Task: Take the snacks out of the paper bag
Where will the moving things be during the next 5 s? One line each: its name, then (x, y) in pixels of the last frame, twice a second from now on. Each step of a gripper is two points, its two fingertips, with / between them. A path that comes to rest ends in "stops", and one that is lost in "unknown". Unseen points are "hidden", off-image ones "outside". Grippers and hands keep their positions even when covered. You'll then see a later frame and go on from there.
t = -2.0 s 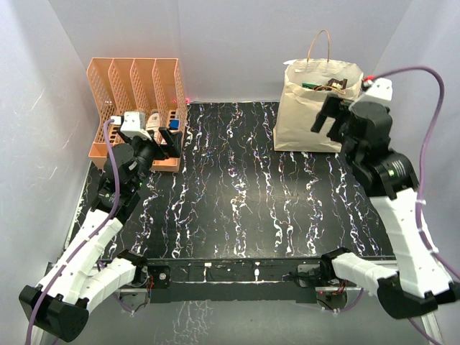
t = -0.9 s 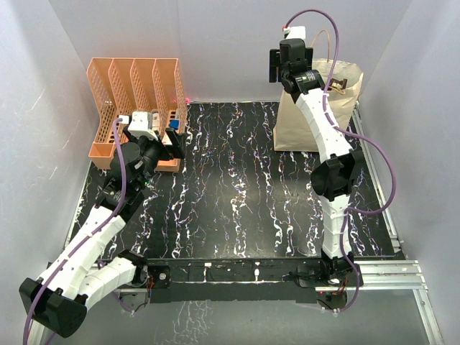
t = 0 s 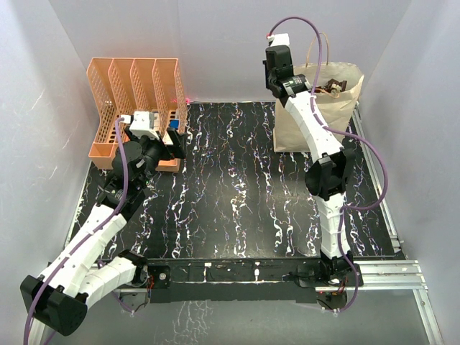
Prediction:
paper bag: (316, 109) (304, 108) (292, 107) (290, 107) (290, 107) (290, 107) (288, 107) (280, 109) (264, 119) (244, 139) (228, 159)
brown Kettle chips bag: (331, 95) (316, 92) (301, 88) (299, 88) (299, 88) (299, 88) (296, 88) hidden hidden (225, 129) (211, 145)
red Doritos bag: hidden hidden (287, 96) hidden hidden hidden hidden (287, 101) hidden (241, 141) (232, 163)
green chips bag: hidden hidden (277, 98) hidden hidden hidden hidden (257, 114) hidden (210, 149) (207, 171)
robot's left gripper: (158, 132)/(186, 133) (159, 133)/(187, 134) (151, 136)/(178, 132) (150, 160)/(177, 155) (156, 167)/(181, 162) (157, 167)/(183, 162) (157, 167)/(182, 162) (154, 170)/(178, 164) (158, 171)/(181, 163) (168, 168)/(186, 159) (166, 168)/(183, 160)
robot's right gripper: (274, 79)/(276, 79) (241, 110)/(243, 109) (221, 135)/(232, 130) (257, 73)/(279, 73) (254, 55)/(275, 55) (252, 59)/(266, 58) (253, 61)/(254, 61) (234, 81)/(235, 80) (230, 118)/(231, 117) (208, 155)/(209, 154) (181, 179)/(182, 178)

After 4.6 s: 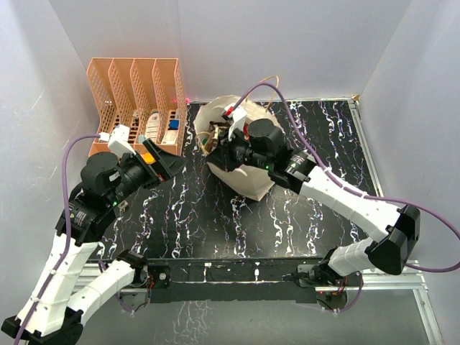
paper bag: (239, 146) (225, 164) (221, 167) stops
brown Kettle chips bag: (219, 135) (208, 148) (207, 155) (207, 157) hidden hidden hidden (205, 149) (222, 118) (291, 96) (372, 151)
red Doritos bag: (241, 141) (229, 170) (226, 176) (226, 176) (226, 176) (226, 176) (226, 176) (226, 176) (228, 172) stops
green chips bag: (210, 149) (206, 179) (204, 183) (203, 183) (203, 183) (203, 183) (203, 183) (202, 182) (201, 178) stops
robot's left gripper: (168, 168)/(187, 158) (166, 169)/(182, 161) (168, 168)/(184, 158) (174, 166)/(178, 164) (177, 167)/(177, 167) (178, 168)/(179, 168) (177, 170)/(178, 169) (177, 170)/(177, 170) (176, 170)/(177, 170) (174, 168)/(175, 168) (170, 166)/(171, 165)
robot's right gripper: (205, 158)/(206, 157) (179, 181)/(181, 180) (191, 174)/(208, 162) (196, 149)/(217, 142) (191, 152)/(210, 147) (189, 149)/(212, 146) (196, 148)/(204, 147) (197, 128)/(198, 128) (204, 79)/(206, 79) (299, 42)/(301, 42) (359, 119)/(361, 120)

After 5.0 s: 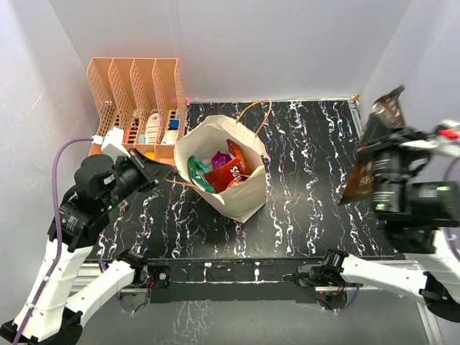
paper bag: (221, 167) (218, 169) (216, 170) (213, 172) (211, 174) (210, 175) (210, 175) (210, 175) (209, 177) stops
brown Kettle chips bag: (374, 149) (355, 164) (336, 179) (322, 189) (318, 180) (312, 170) stops
red Doritos bag: (228, 171) (224, 172) (220, 172) (216, 173) (214, 176) (213, 179) (213, 179) (213, 181) (209, 183) (206, 180) (200, 164)
green chips bag: (201, 176) (196, 178) (191, 179) (186, 181) (186, 184) (185, 187) stops
purple snack packet: (224, 166) (219, 167) (215, 169) (211, 170) (209, 173) (208, 175) (208, 175) (208, 176) hidden hidden hidden
teal snack packet: (206, 172) (201, 173) (197, 175) (193, 177) (191, 179) (191, 182) (190, 182) (190, 182) hidden hidden hidden
orange snack packet: (234, 185) hidden hidden hidden hidden (221, 194) (221, 194) (221, 194) (219, 197) stops
robot's left gripper: (171, 166)/(171, 165) (163, 168)/(164, 168) (158, 171)/(159, 171) (153, 174)/(154, 173) (157, 176)/(158, 176) (161, 171)/(162, 171) (168, 177)/(169, 177) (170, 184)/(171, 184) stops
robot's right gripper: (368, 112)/(370, 113) (300, 152)/(302, 152) (329, 156)/(331, 157) (342, 156)/(343, 157) (309, 130)/(319, 134) (291, 133)/(317, 137) (234, 132)/(254, 119) (183, 166)/(208, 152) (197, 167)/(226, 163) (207, 169)/(209, 169) (195, 140)/(196, 140)

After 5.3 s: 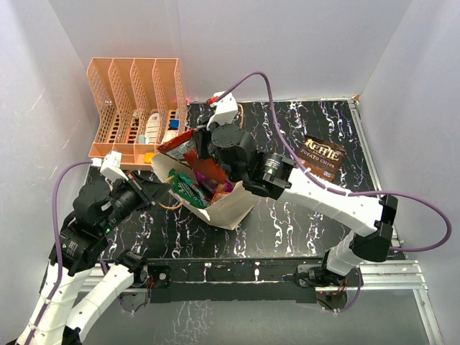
paper bag: (206, 178) (205, 179) (205, 180) (205, 180) (205, 180) (205, 180) (205, 180) (205, 180) (210, 174) (220, 165) (230, 154)
red Doritos bag: (196, 154) (212, 126) (259, 130) (312, 157) (332, 152) (330, 157) (323, 168) (316, 178) stops
purple snack packet: (213, 180) (213, 180) (213, 180) (213, 180) (213, 180) (213, 180) (213, 180) (213, 180) (216, 175) (220, 166) (229, 151)
orange snack packet: (219, 198) (219, 203) (218, 208) (218, 208) (218, 208) (218, 208) (218, 208) (218, 208) hidden hidden hidden
robot's left gripper: (169, 184)/(170, 184) (170, 184)/(171, 183) (170, 182)/(170, 181) (170, 181)/(171, 180) (169, 180)/(170, 179) (170, 180)/(170, 180) (168, 178)/(169, 178) (167, 179)/(169, 177) (166, 172)/(167, 172) (184, 130)/(185, 129) (193, 88)/(194, 88)
robot's right gripper: (193, 132)/(195, 132) (213, 95)/(214, 95) (324, 110)/(326, 110) (321, 146)/(322, 146) (344, 129)/(345, 129) (315, 152)/(319, 153) (286, 159)/(307, 162) (251, 140)/(265, 136) (220, 133)/(230, 133) (241, 108)/(242, 108) (241, 102)/(243, 102)

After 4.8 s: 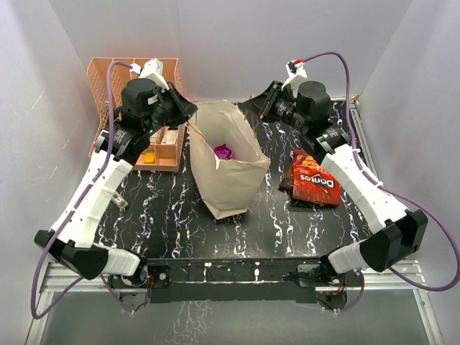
paper bag: (226, 160) (229, 147) (229, 136) (241, 149) (252, 165) (252, 168) (251, 170) (249, 171) (249, 172) (249, 178) (250, 182)
green chips bag: hidden hidden (224, 119) (238, 133) (251, 148) (253, 149) (253, 150) (253, 151) (251, 153) (246, 157) (250, 163)
purple snack packet: (224, 158) (230, 146) (233, 138) (243, 154) (251, 170) (251, 171) (251, 172) (249, 174) (249, 175) (249, 181) (248, 184)
teal snack packet: hidden hidden hidden hidden (248, 154) (249, 155) (249, 157) (248, 158) (248, 159) (245, 165) (246, 167)
robot's left gripper: (194, 106)/(194, 106) (189, 71)/(190, 71) (211, 73)/(212, 73) (225, 92)/(225, 92) (251, 110)/(251, 110) (259, 128)/(259, 127) (256, 127)/(257, 127) (255, 127)/(255, 127) (254, 127)/(254, 127) (246, 125)/(246, 125) (243, 125)/(243, 124)
robot's right gripper: (243, 103)/(245, 104) (239, 99)/(240, 100) (246, 136)/(250, 137) (277, 156)/(296, 160) (303, 153)/(329, 159) (264, 181)/(280, 168) (257, 182)/(266, 158) (254, 170)/(255, 146) (244, 160)/(243, 143) (247, 152)/(247, 150) (251, 158)/(252, 156)

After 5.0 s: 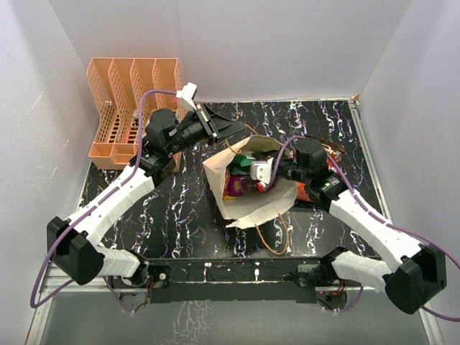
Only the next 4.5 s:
green chips bag: (250, 162) (260, 184) (300, 185) hidden (325, 108) (331, 125) (328, 153) (328, 159) stops
robot's left gripper: (243, 125)/(244, 124) (239, 127)/(239, 127) (235, 128)/(236, 128) (233, 129)/(233, 129) (232, 130)/(233, 130) (232, 130)/(233, 130) (233, 131)/(233, 130) (234, 132)/(235, 132) (241, 141)/(242, 140) (243, 147)/(243, 147)
robot's right gripper: (251, 156)/(251, 155) (268, 167)/(268, 165) (326, 164)/(327, 162) (341, 75)/(343, 74) (333, 85)/(334, 85) (347, 117)/(348, 118) (337, 156)/(338, 157) (316, 174)/(323, 186) (318, 155)/(337, 165) (282, 175)/(306, 156)

